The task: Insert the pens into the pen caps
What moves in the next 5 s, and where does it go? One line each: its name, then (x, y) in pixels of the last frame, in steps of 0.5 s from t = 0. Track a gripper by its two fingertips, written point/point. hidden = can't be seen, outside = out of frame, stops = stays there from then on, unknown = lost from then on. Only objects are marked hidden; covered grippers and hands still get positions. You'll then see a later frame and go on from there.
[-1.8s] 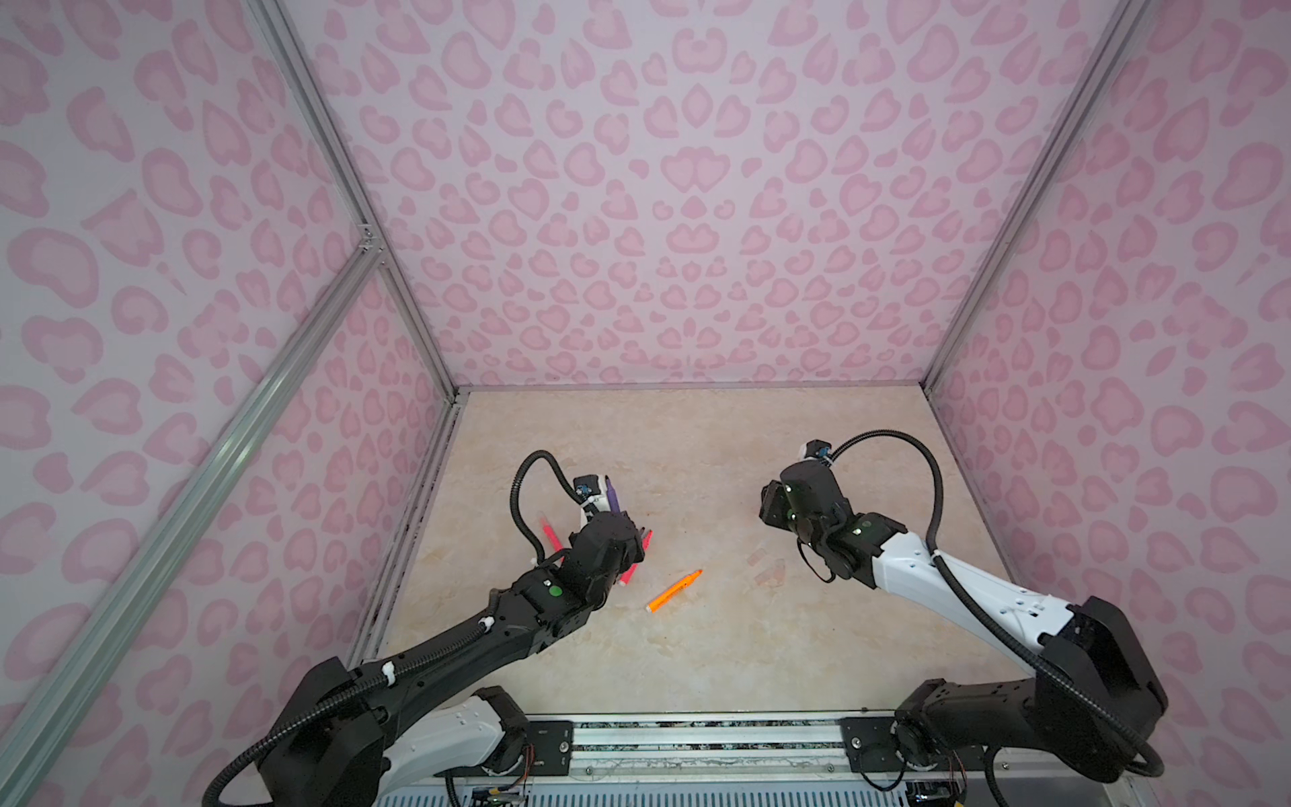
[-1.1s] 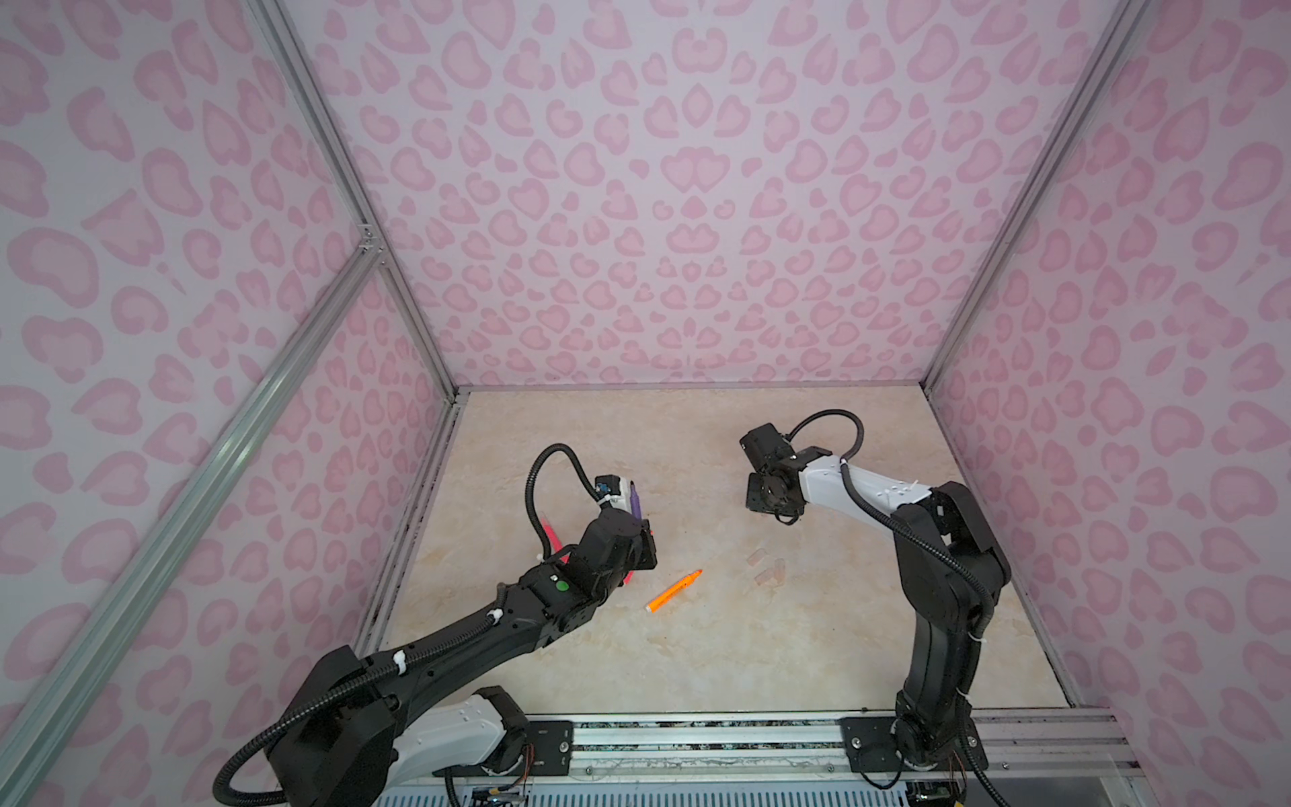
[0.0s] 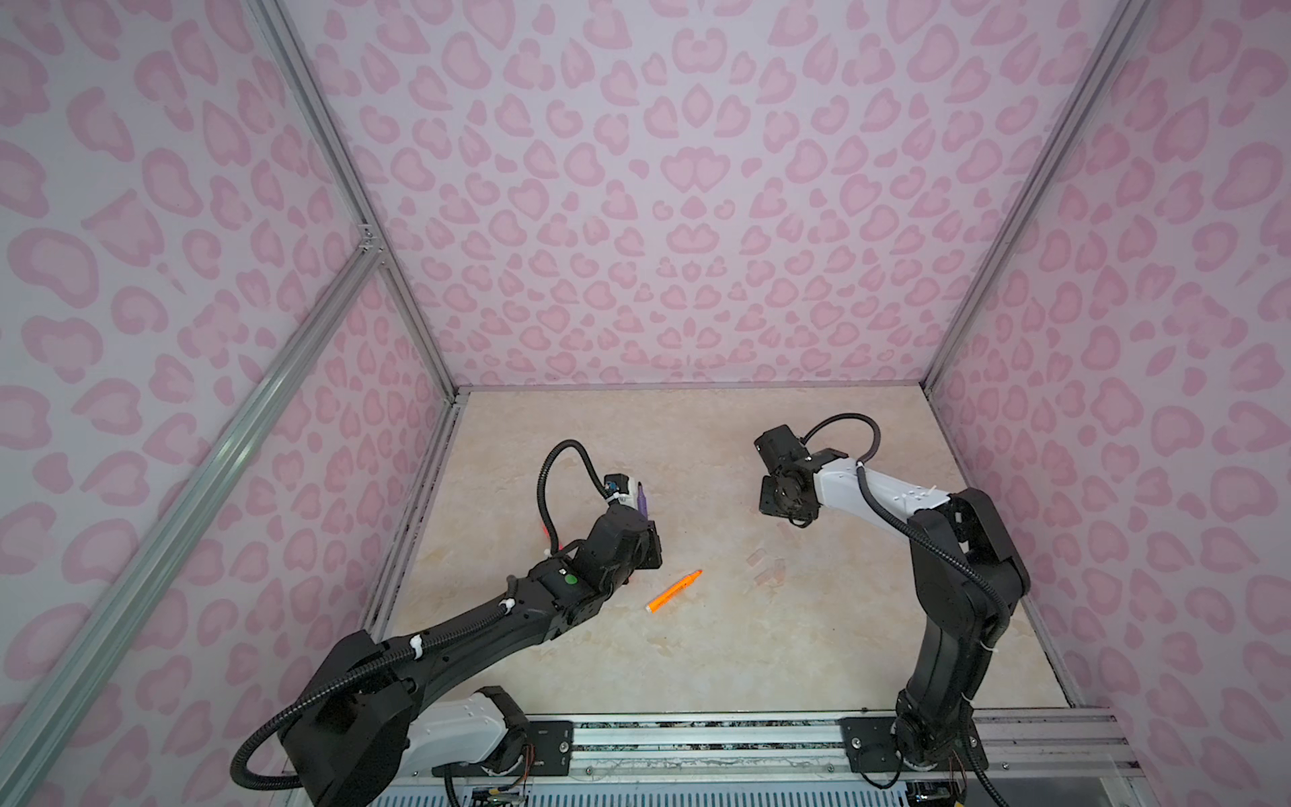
robot's right gripper: (772, 505)/(794, 508) (784, 554)/(795, 557) (791, 539)/(793, 539) (784, 532)/(786, 533) (764, 522)/(771, 524) (750, 513)/(767, 518) (765, 512)/(790, 517) (773, 512)/(793, 515) (782, 518)/(802, 522) (784, 505)/(804, 509) (778, 490)/(798, 494)

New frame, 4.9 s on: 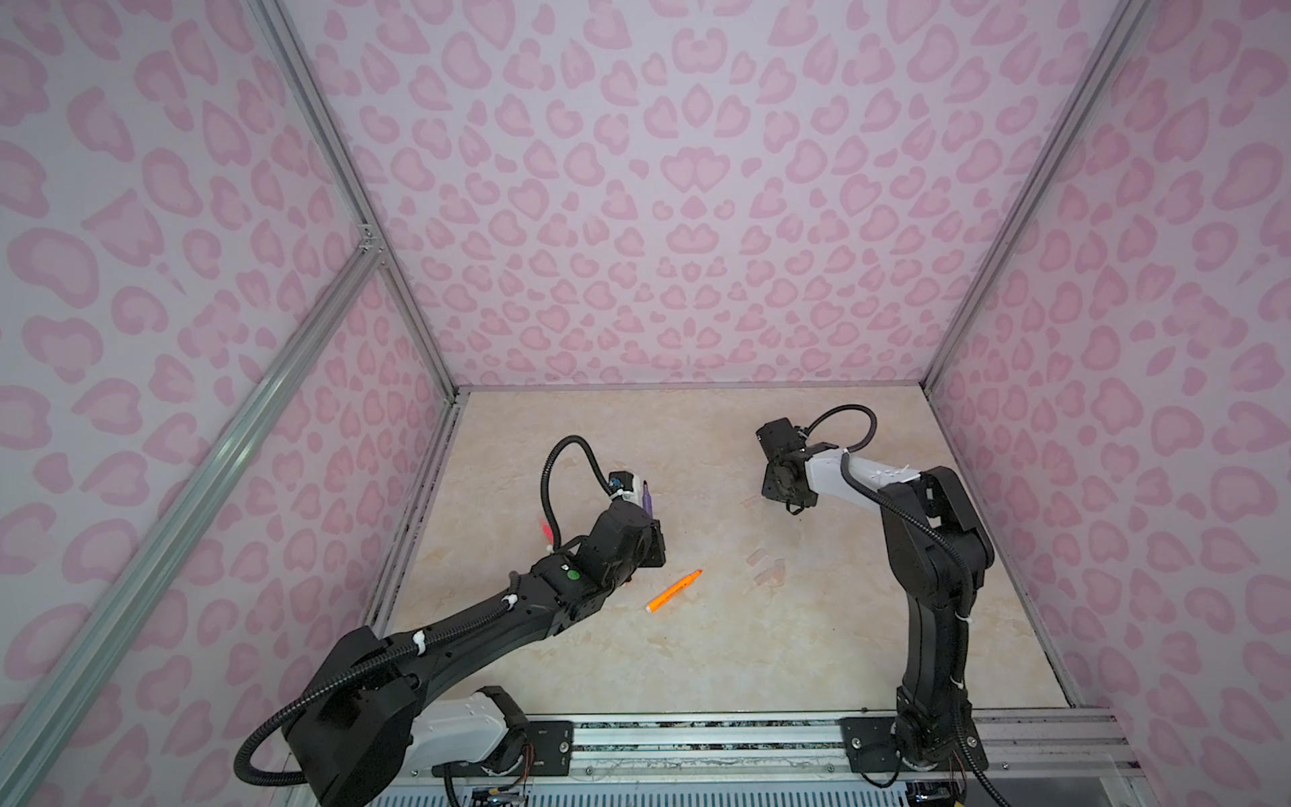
purple pen: (648, 512) (648, 512) (648, 512) (649, 512) (650, 512) (666, 516) (706, 527) (734, 540) stops
robot's left gripper: (652, 524)/(658, 524) (651, 524)/(657, 524) (651, 524)/(657, 523) (652, 524)/(658, 524) (653, 524)/(659, 524) (654, 524)/(660, 524) (688, 531)/(694, 532) (743, 558)/(748, 560) (746, 558)/(750, 560) (743, 555)/(748, 557) (737, 552)/(742, 554)
robot's right gripper: (779, 492)/(798, 496) (787, 477)/(808, 483) (759, 481)/(779, 484) (764, 489)/(780, 491) (764, 491)/(777, 493) (767, 490)/(772, 491) (782, 485)/(787, 487) (783, 487)/(788, 489) (757, 480)/(761, 481) (747, 485)/(751, 486) (738, 489)/(742, 490)

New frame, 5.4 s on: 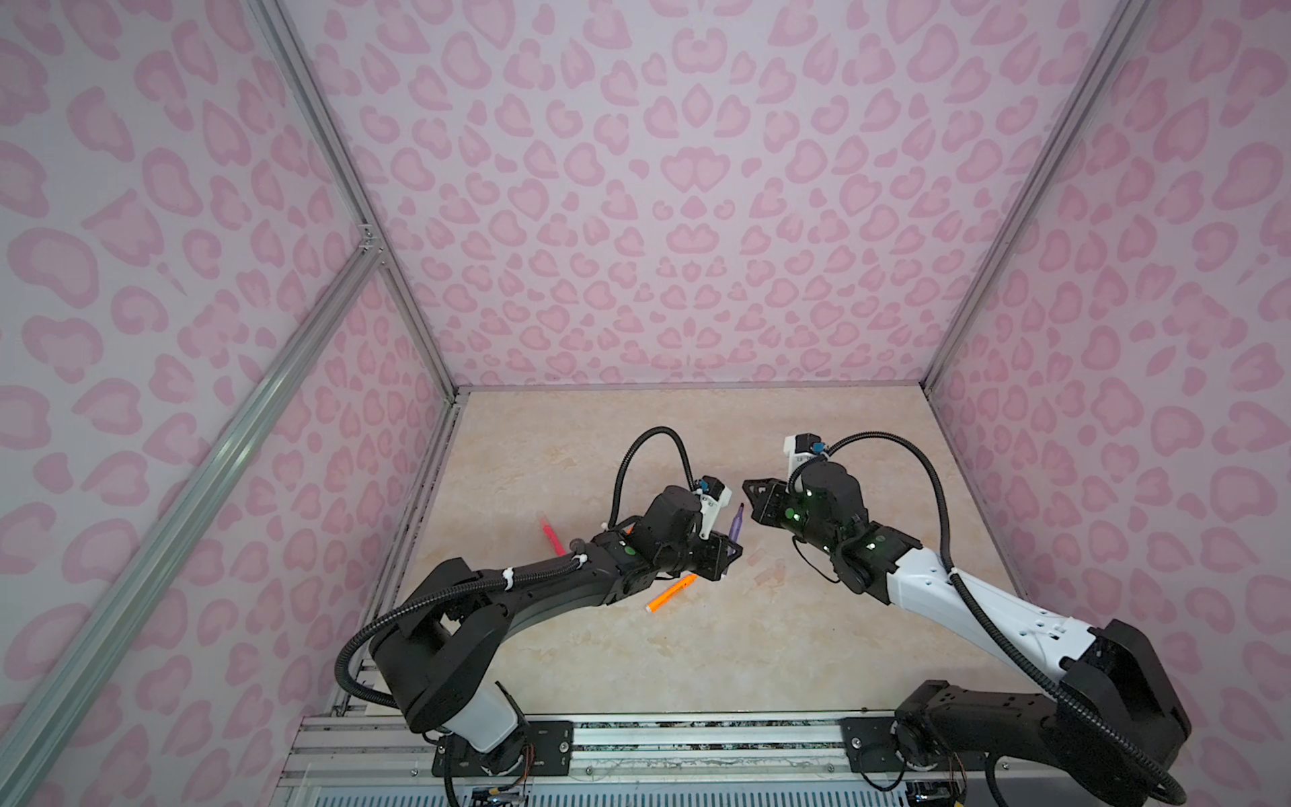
translucent pen cap: (746, 496) (744, 499) (737, 504) (723, 509) (717, 506) (718, 504) (722, 505) (735, 506) (732, 506) (730, 506) (717, 506)
robot's left gripper: (736, 550)/(741, 552) (736, 550)/(741, 552) (730, 552)/(735, 554) (719, 550)/(724, 552) (714, 547)/(719, 550) (722, 543)/(726, 546) (721, 536)/(726, 539) (726, 542)/(732, 546) (726, 544)/(732, 547) (723, 543)/(729, 546) (710, 547)/(716, 551)
robot's right gripper: (745, 484)/(749, 485) (741, 488)/(745, 489) (735, 495)/(739, 496) (721, 501)/(725, 502) (710, 497)/(714, 497) (711, 492)/(718, 490) (724, 486)/(740, 484) (725, 484)/(738, 484) (724, 485)/(734, 485) (723, 487)/(724, 487) (703, 491)/(705, 490)

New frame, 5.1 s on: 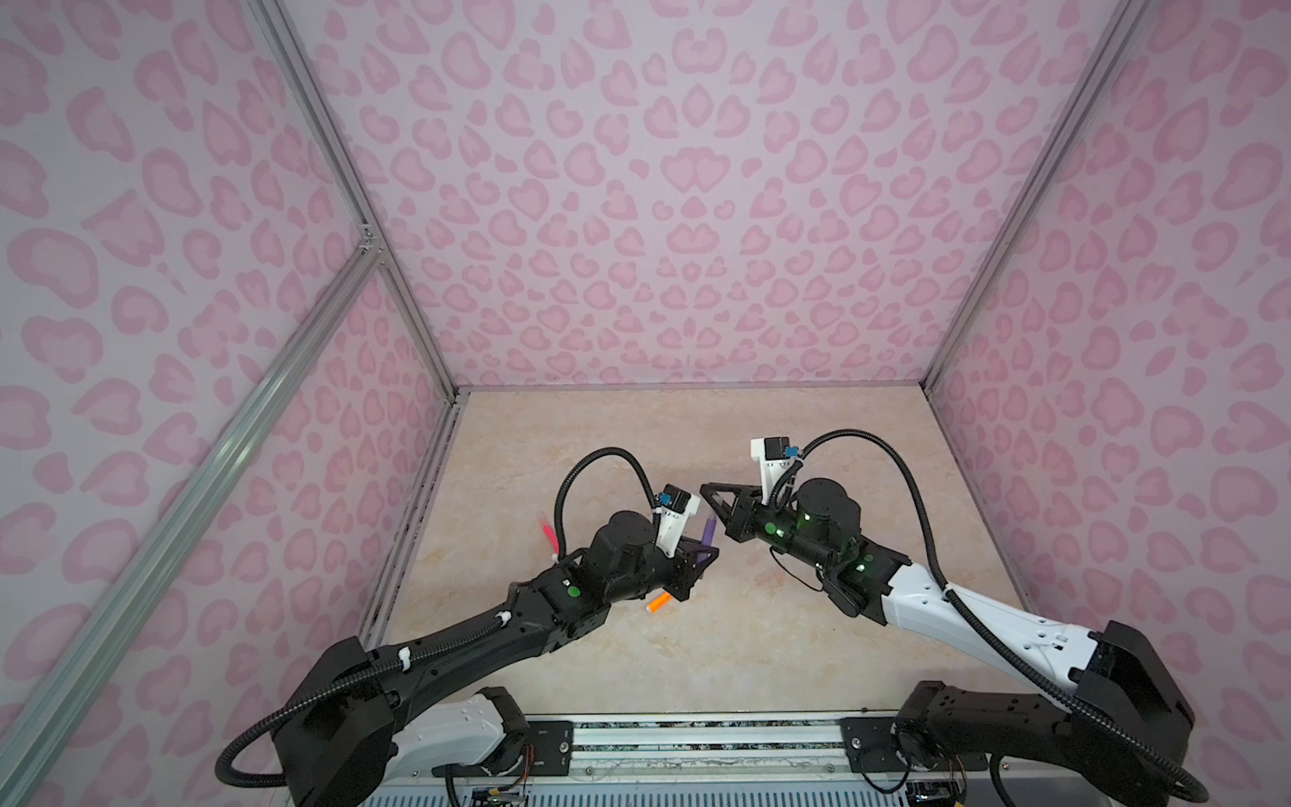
purple pen: (706, 541) (692, 546) (681, 552) (675, 557) (671, 562) (661, 538) (641, 511) (614, 518) (588, 526) (576, 529) (574, 530)
translucent pen cap: (714, 506) (704, 513) (698, 516) hidden hidden hidden (650, 476) hidden hidden hidden hidden
robot's left gripper: (713, 549)/(718, 552) (704, 547)/(709, 550) (685, 548)/(690, 552) (677, 553)/(682, 557) (678, 563)/(683, 565) (681, 549)/(685, 552) (658, 522)/(664, 521) (664, 534)/(670, 534) (590, 524)/(596, 522) (574, 532)/(580, 529) (564, 536)/(582, 529)
robot's right gripper: (701, 490)/(704, 489) (690, 492)/(694, 491) (689, 502)/(694, 502) (684, 509)/(689, 510) (672, 515)/(676, 514) (682, 511)/(692, 509) (756, 477)/(786, 481) (775, 479)/(802, 489) (772, 480)/(798, 491) (767, 484)/(793, 494) (802, 482)/(848, 499)

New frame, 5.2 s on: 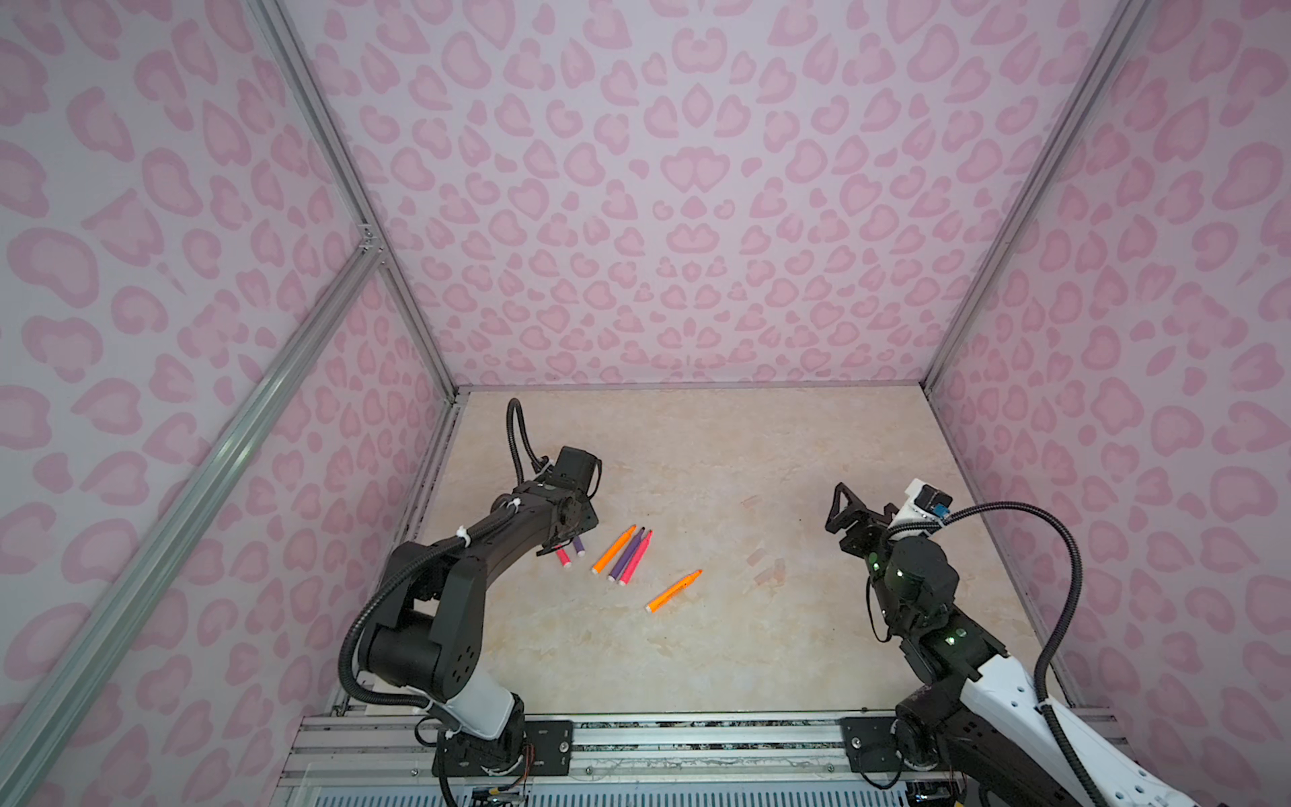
orange pen: (674, 589) (674, 589) hidden hidden hidden (680, 579) (687, 549) (698, 534) (717, 533) stops
robot's left gripper: (558, 528)/(580, 519) (642, 553)/(666, 559) (672, 590)/(691, 604) (668, 586)/(689, 601) (678, 591)/(689, 599) (686, 596)/(693, 601) (692, 575)/(697, 577) (686, 528)/(692, 529) (717, 527)/(722, 529) stops
robot's right gripper: (839, 486)/(884, 505) (829, 460)/(874, 476) (814, 464)/(859, 482) (819, 463)/(864, 483) (818, 464)/(863, 484) (824, 462)/(868, 484) (825, 468)/(869, 490) (765, 489)/(796, 499) (717, 503)/(740, 504) (716, 506)/(732, 508) (721, 506)/(725, 506)

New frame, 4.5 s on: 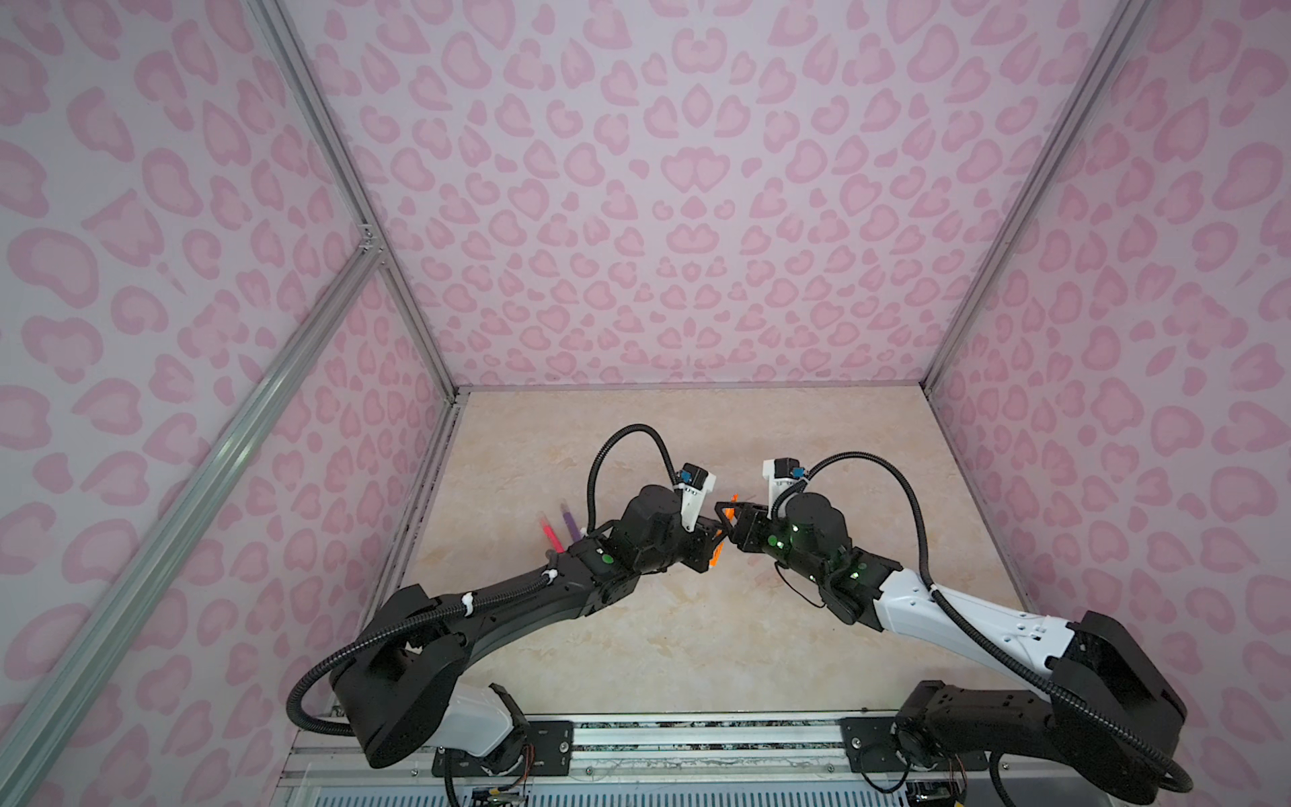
orange pen: (724, 535) (726, 535) (724, 533) (711, 529) (667, 512) (661, 510) (656, 515) (662, 516) (676, 506) (658, 500) (660, 502)
robot's left gripper: (723, 528)/(728, 530) (727, 530)/(731, 533) (730, 531)/(737, 535) (709, 522)/(713, 524) (668, 513)/(673, 513) (661, 509)/(666, 510) (647, 515)/(652, 516) (666, 519)/(671, 521) (676, 511)/(681, 512) (655, 503)/(660, 503) (657, 505)/(663, 505)
robot's right gripper: (716, 506)/(732, 508) (721, 506)/(725, 507) (721, 506)/(725, 507) (715, 494)/(745, 500) (715, 507)/(749, 513) (739, 448)/(776, 463) (758, 414)/(784, 431) (752, 433)/(774, 448) (743, 471)/(769, 482) (740, 492)/(763, 502) (741, 492)/(762, 501)

